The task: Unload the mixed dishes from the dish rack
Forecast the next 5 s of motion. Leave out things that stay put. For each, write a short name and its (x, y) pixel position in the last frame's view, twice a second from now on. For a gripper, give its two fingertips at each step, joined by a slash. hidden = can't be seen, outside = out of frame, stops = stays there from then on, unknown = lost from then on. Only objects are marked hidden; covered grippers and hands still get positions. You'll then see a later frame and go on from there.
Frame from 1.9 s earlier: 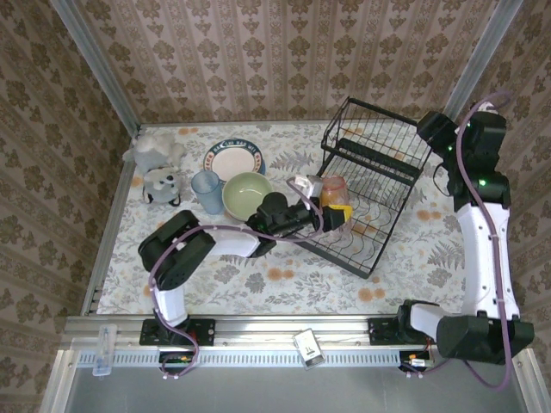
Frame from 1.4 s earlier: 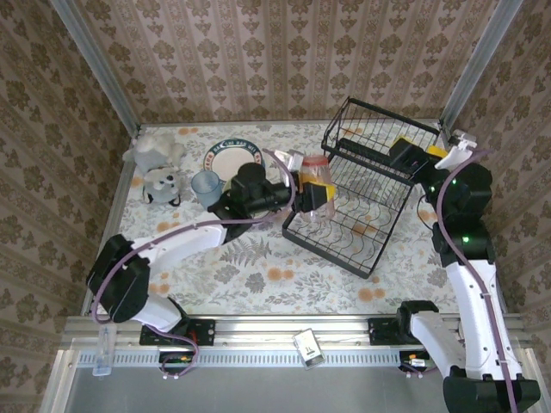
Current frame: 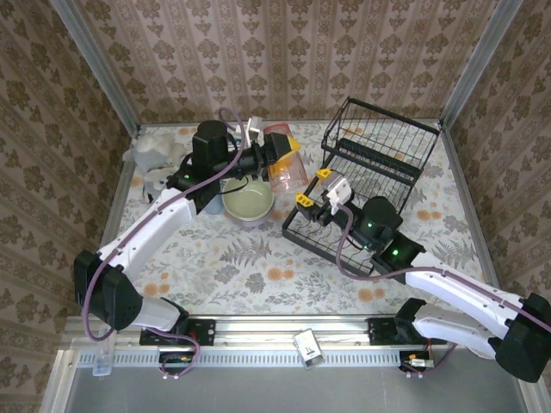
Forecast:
translucent pink cup: (284, 158) (286, 159) (288, 159) (295, 161) (314, 157) (333, 156) (328, 176) (330, 188) (327, 193) stops
robot's left gripper: (291, 162)/(298, 148) (293, 163)/(300, 149) (297, 163)/(302, 147) (297, 161)/(305, 143) (264, 157)/(282, 152) (241, 161)/(266, 168) (273, 183)/(296, 197) (293, 193)/(315, 204) (302, 195)/(322, 203) (306, 195)/(323, 201) (311, 193)/(320, 196)
robot's right gripper: (298, 191)/(316, 174) (297, 175)/(308, 166) (306, 164)/(308, 163) (309, 165)/(311, 164) (342, 153)/(345, 152) (352, 155)/(355, 155) (347, 181)/(350, 180) (348, 189)/(350, 189) (345, 193)/(347, 193) stops

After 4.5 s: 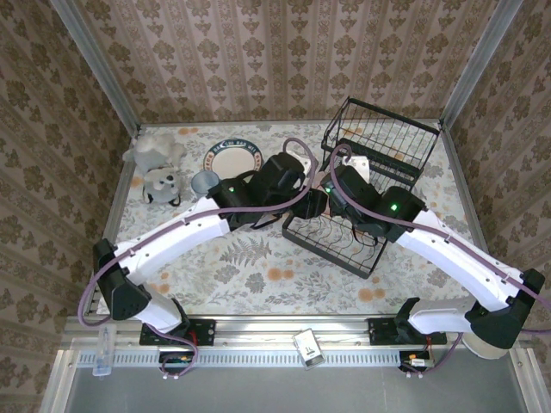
translucent pink cup: (326, 193) (324, 193) (321, 193) (319, 193) (253, 168) (200, 157) (198, 158) (198, 163) (200, 168) (201, 171) (204, 176)
robot's left gripper: (306, 195)/(323, 201) (311, 193)/(320, 196) (310, 191)/(312, 191) (299, 193)/(301, 193) (227, 161)/(229, 161) (178, 167)/(180, 166) (183, 164)/(185, 164) (181, 170)/(183, 169) (185, 172)/(187, 172) (186, 175)/(187, 175) (190, 179)/(191, 179)
robot's right gripper: (343, 193)/(346, 193) (341, 192)/(344, 192) (333, 192)/(345, 193) (336, 190)/(372, 193) (345, 187)/(382, 185) (316, 197)/(350, 184) (315, 210)/(347, 195) (313, 214)/(344, 198) (314, 217)/(344, 201) stops

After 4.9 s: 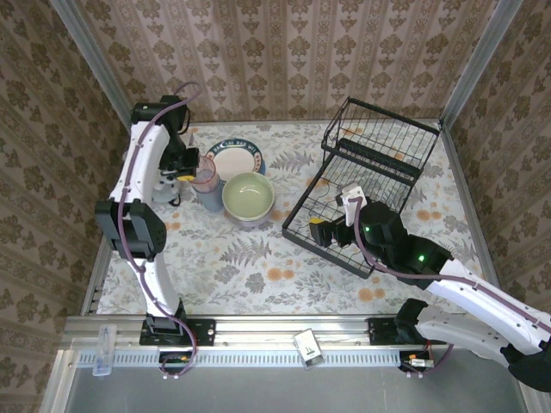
robot's left gripper: (189, 178)/(190, 178) (185, 173)/(201, 171) (170, 151)/(203, 145) (141, 166)/(179, 163) (141, 212)/(175, 203) (137, 204)/(169, 194) (143, 201)/(173, 192) (152, 198)/(183, 192) (157, 202)/(187, 197) stops
robot's right gripper: (314, 219)/(344, 203) (314, 219)/(344, 203) (317, 214)/(348, 200) (352, 186)/(388, 182) (376, 192)/(408, 198) (378, 192)/(408, 199) (377, 185)/(407, 192) (376, 183)/(406, 187) (376, 185)/(406, 188) (375, 198)/(405, 200) (380, 191)/(410, 194)

